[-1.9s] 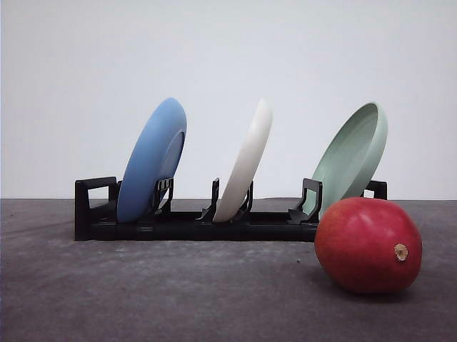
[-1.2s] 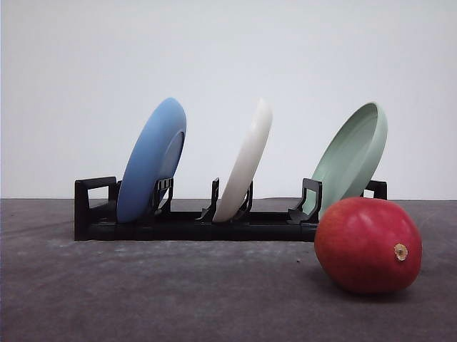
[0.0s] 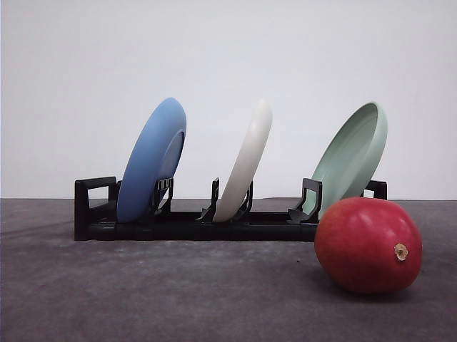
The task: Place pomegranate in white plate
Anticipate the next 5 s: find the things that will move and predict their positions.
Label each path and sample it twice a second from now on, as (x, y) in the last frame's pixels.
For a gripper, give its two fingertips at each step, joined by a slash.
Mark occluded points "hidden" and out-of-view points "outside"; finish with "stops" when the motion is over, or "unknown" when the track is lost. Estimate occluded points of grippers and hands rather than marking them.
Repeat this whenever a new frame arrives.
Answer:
white plate: (243, 161) (243, 161) (243, 161) (243, 161) (245, 126) (203, 56) (128, 42) (112, 184) (139, 265) (146, 287) (146, 287)
robot's left gripper: outside (167, 31)/outside (254, 88)/(292, 64) (278, 136)/(302, 126) (288, 131)/(288, 131) outside outside (146, 167)/(146, 167) (183, 314)/(186, 324) (179, 258)/(220, 323) outside
robot's right gripper: outside outside outside outside outside outside outside outside outside outside outside/(413, 40)

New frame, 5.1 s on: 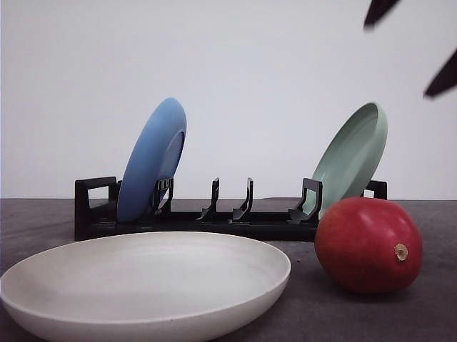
red pomegranate: (368, 245) (368, 245) (370, 242) (346, 213) (222, 167) (195, 201) (167, 236) (156, 249) stops
robot's right gripper: (362, 38)/(412, 90) (342, 185)/(409, 215) (318, 256)/(384, 279) (302, 201)/(351, 221) (121, 187)/(182, 212) (89, 264)/(161, 279) (81, 260)/(172, 278) (206, 4)/(279, 56) outside outside outside

